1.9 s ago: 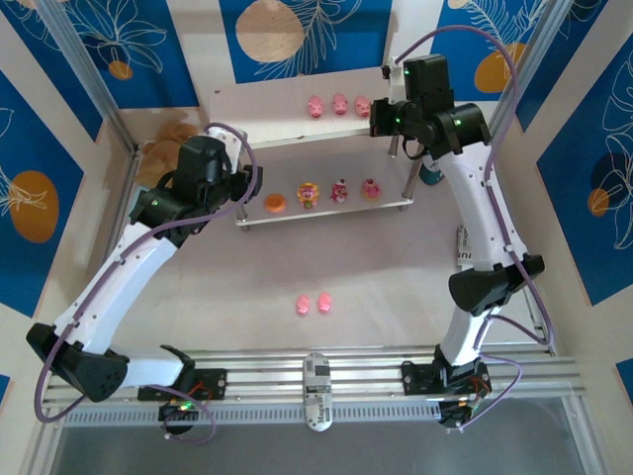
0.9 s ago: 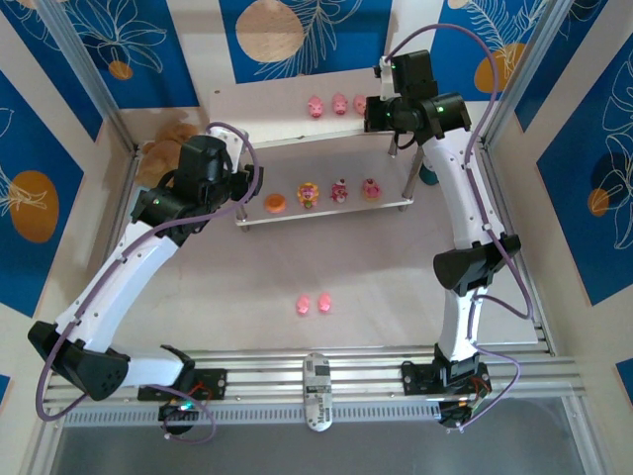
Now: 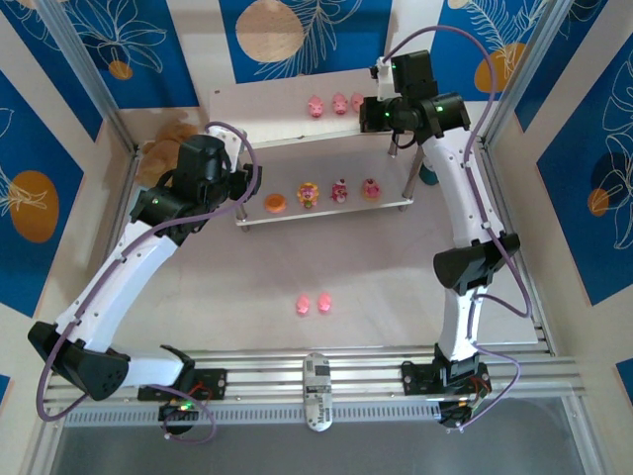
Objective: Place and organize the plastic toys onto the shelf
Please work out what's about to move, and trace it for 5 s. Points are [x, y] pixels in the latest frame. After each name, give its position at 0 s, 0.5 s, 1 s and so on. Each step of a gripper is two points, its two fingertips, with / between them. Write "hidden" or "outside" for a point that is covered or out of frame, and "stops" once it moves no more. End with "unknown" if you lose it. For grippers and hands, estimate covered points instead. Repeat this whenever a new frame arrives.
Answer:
pink toy pig: [303, 305] [303, 305] hidden hidden hidden hidden [299, 178] [296, 131] [288, 101] [290, 106] hidden
robot's left gripper: [228, 163]/[253, 168] [242, 193]/[265, 200] [278, 293]/[297, 304] [286, 307]/[306, 316] [289, 301]/[308, 309] [296, 302]/[305, 306] [296, 260]/[302, 262] [287, 106]/[297, 110] [276, 105]/[285, 108] [283, 111]/[292, 113] [285, 108]/[296, 111]
robot's right gripper: [364, 114]/[365, 114] [380, 147]/[394, 146] [363, 300]/[381, 296] [352, 306]/[370, 303] [355, 303]/[373, 300] [358, 301]/[375, 299] [359, 294]/[376, 292] [352, 267]/[369, 266] [354, 262]/[370, 261] stops

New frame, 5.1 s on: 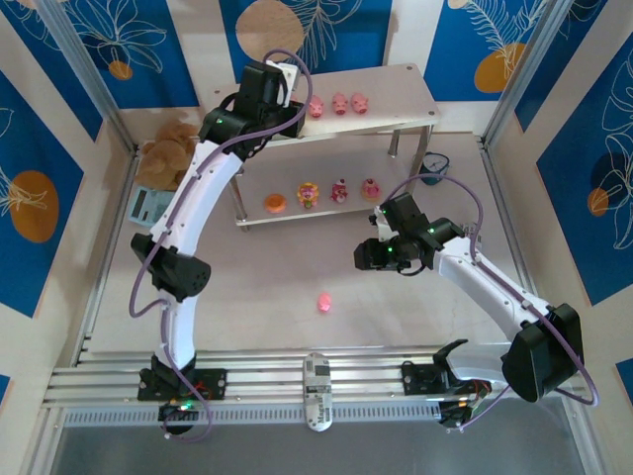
pink toy pig: [324, 303] [324, 303] [324, 303] [324, 303] [324, 303] [324, 303] [324, 303] hidden [385, 123] [405, 88] hidden
robot's left gripper: [285, 109]/[297, 111] [282, 109]/[301, 112] [275, 104]/[297, 108] [239, 106]/[257, 109] [246, 246]/[262, 252] [248, 251]/[266, 256] [246, 253]/[265, 258] [245, 253]/[264, 259] [254, 237]/[273, 242] stops
robot's right gripper: [359, 262]/[375, 261] [359, 262]/[375, 261] [359, 261]/[375, 261] [356, 264]/[372, 263] [337, 303]/[356, 298] [322, 309]/[341, 304] [318, 305]/[332, 302] [333, 280]/[336, 279] [384, 128]/[389, 127] [401, 94]/[405, 94] [390, 103]/[394, 103]

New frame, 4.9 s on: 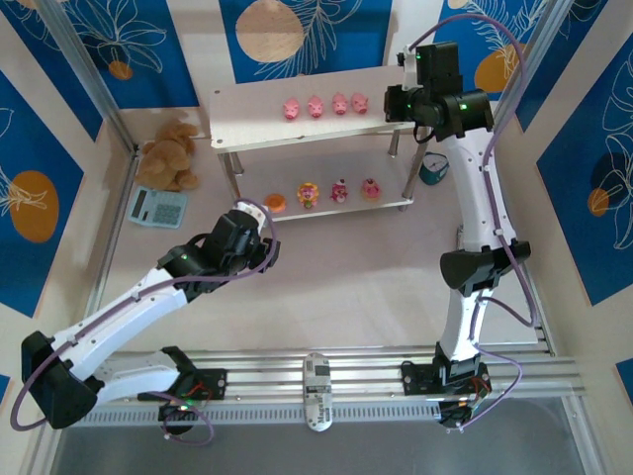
robot's left gripper: [253, 238]/[273, 243] [252, 237]/[272, 242] [250, 236]/[270, 241] [250, 235]/[269, 241] [248, 235]/[268, 240] [220, 243]/[255, 248] [174, 243]/[215, 239] [169, 244]/[206, 240] [182, 229]/[218, 229] [190, 227]/[225, 231] [190, 225]/[225, 229]
robot's right gripper: [391, 101]/[395, 101] [387, 105]/[392, 105] [380, 105]/[392, 104] [376, 105]/[394, 104] [389, 96]/[411, 97] [421, 152]/[460, 157] [430, 234]/[466, 249] [428, 235]/[461, 249] [418, 232]/[451, 243] [404, 233]/[438, 236] [407, 222]/[440, 224]

